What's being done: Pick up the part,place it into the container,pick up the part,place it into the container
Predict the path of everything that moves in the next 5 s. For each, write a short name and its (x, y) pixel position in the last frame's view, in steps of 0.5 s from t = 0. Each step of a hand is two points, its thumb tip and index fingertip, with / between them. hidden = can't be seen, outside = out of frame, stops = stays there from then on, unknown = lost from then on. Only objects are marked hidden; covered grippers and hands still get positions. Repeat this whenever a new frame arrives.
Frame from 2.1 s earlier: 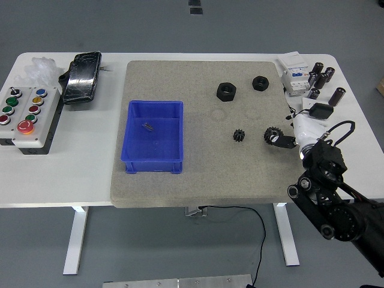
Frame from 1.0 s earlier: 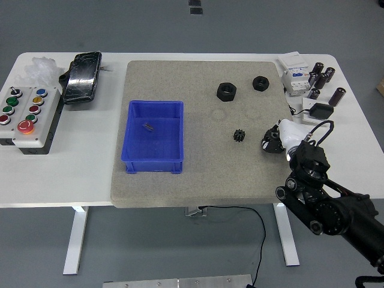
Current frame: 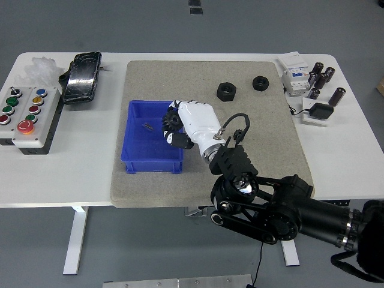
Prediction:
large black gear: (172, 121) (172, 139) (177, 143) (177, 148) stops
small black gear: (239, 136) (239, 136) (239, 136) (239, 135) (239, 134) (200, 112) (156, 124) hidden (167, 147) stops
white and black robot hand: (165, 131)/(168, 112) (158, 134)/(160, 105) (201, 132)/(208, 105) (229, 139)/(235, 118) (235, 137)/(237, 126) (196, 118)/(194, 107) (153, 131)/(150, 115) (169, 126)/(170, 103) (230, 110)/(236, 96) (276, 129)/(273, 116) (313, 124)/(298, 110)

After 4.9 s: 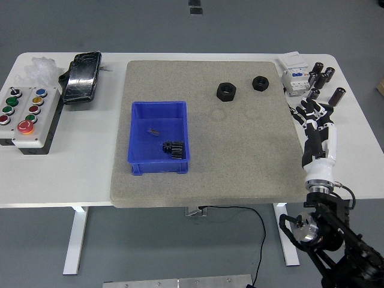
large black gear: (177, 151) (177, 151) (177, 151) (177, 151) (177, 151) (177, 151) (177, 151) (177, 151) (200, 148) (233, 144) (230, 144)
small black gear: (167, 147) (167, 147) (167, 147) (167, 147) (167, 147) (167, 147) (166, 142) hidden (274, 143) stops
white and black robot hand: (310, 125)/(295, 109) (331, 118)/(315, 107) (355, 112)/(338, 102) (370, 111)/(355, 104) (375, 115)/(361, 108) (369, 112)/(354, 106) (364, 110)/(349, 104) (362, 107)/(348, 102) (364, 106)/(349, 101) (368, 105)/(353, 101) (362, 97)/(349, 93)
human hand: outside outside outside outside outside (145, 89)/(144, 101) (215, 140)/(212, 149) (241, 142)/(242, 153) (204, 139)/(204, 153) (184, 92)/(181, 103) (75, 6)/(72, 9)

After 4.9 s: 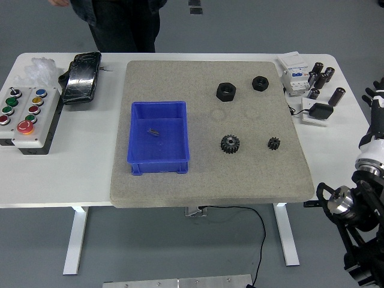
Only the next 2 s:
white and black robot hand: (376, 100)/(364, 97) (291, 91)/(284, 79) (272, 131)/(277, 107) (263, 146)/(273, 119) (263, 149)/(273, 130)
human hand: (68, 3)/(64, 6) (108, 19)/(112, 22) outside outside outside

